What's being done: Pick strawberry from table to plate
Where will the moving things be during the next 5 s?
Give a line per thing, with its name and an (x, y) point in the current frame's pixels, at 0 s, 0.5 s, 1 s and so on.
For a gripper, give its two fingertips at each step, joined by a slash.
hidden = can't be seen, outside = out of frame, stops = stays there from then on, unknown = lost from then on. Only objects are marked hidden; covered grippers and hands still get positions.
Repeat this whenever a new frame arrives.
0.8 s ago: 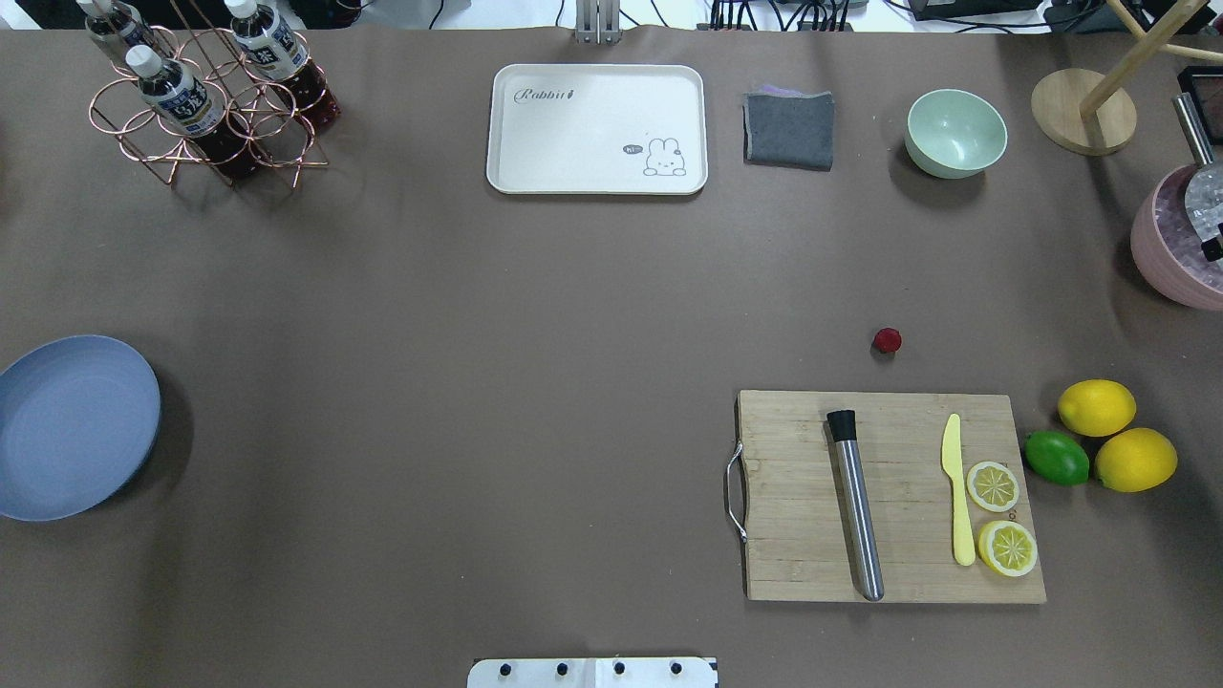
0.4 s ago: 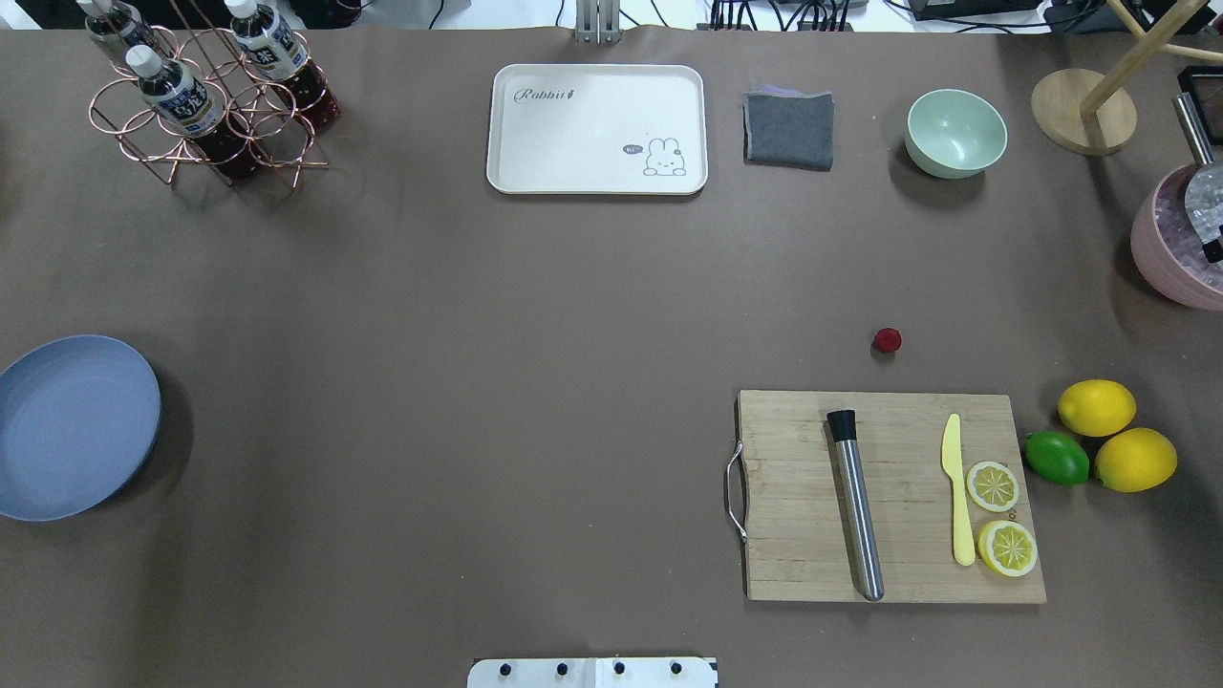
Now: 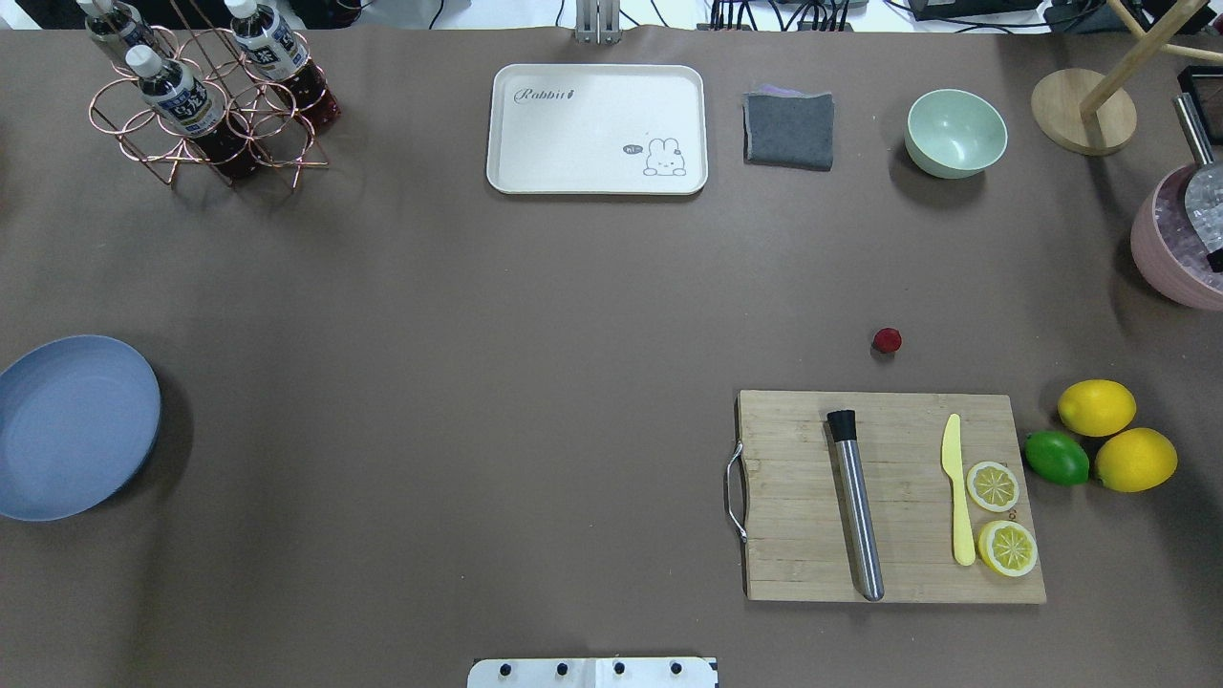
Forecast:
blue plate: (55, 428) (55, 428) (55, 428) (56, 428) (59, 428) (63, 428) (98, 419) (226, 364) (413, 371) (548, 404) (621, 428)
robot's left gripper: outside outside outside outside outside outside/(20, 410) (31, 408)/(38, 409) (138, 365)/(141, 365) (352, 390)/(355, 389) (508, 433)/(511, 432) (543, 456)/(546, 455)
robot's right gripper: (1213, 265)/outside (1214, 268)/outside (1221, 284)/outside (1221, 291)/outside (1221, 292)/outside (1221, 293)/outside (1208, 279)/outside (1078, 237)/(1144, 236) (950, 270)/(1017, 271) (899, 312)/(965, 312) (865, 340)/(929, 337)

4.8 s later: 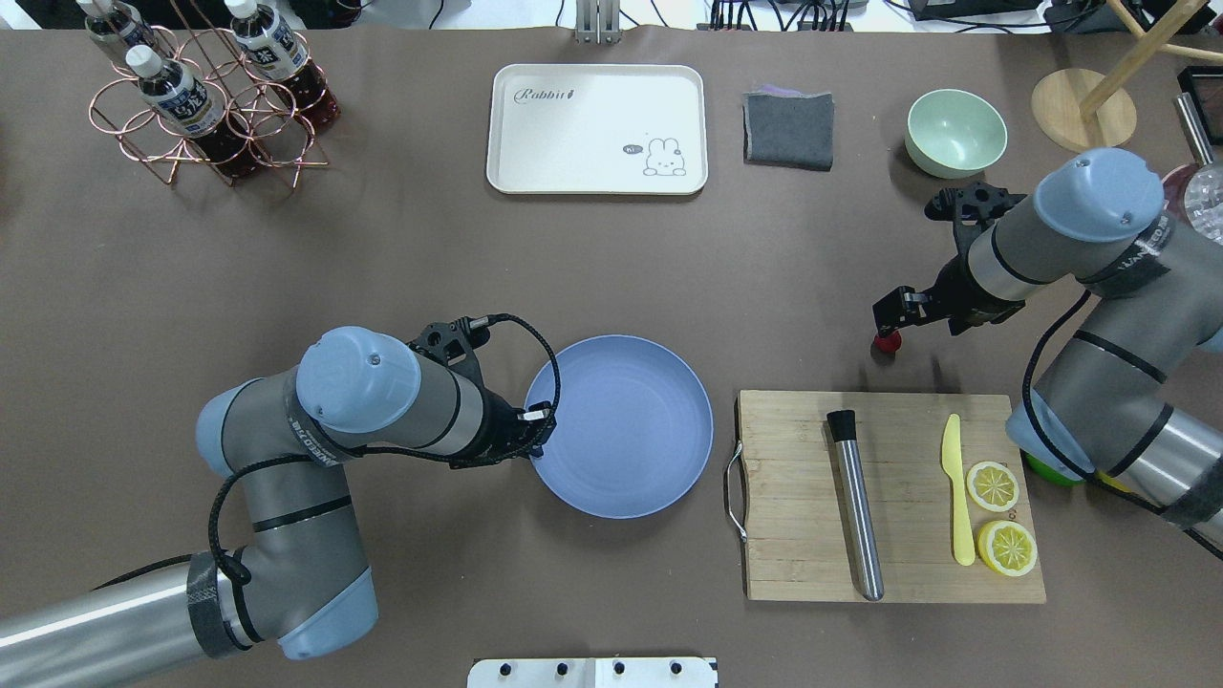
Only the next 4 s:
red strawberry: (887, 340) (868, 334) (849, 328) (795, 329) (691, 389) (654, 446) stops
robot's left gripper: (536, 452)/(540, 450) (545, 461)/(550, 459) (515, 459)/(562, 438) (431, 400)/(495, 371) (357, 339)/(421, 306) (344, 330)/(409, 296) (251, 303)/(321, 289) outside/(5, 289) outside
robot's right gripper: (880, 331)/(945, 328) (857, 342)/(915, 340) (839, 324)/(859, 323) (727, 340)/(748, 342) (650, 426)/(672, 428) (639, 439)/(676, 441) (714, 358)/(785, 364) (1004, 295)/(1071, 289) outside

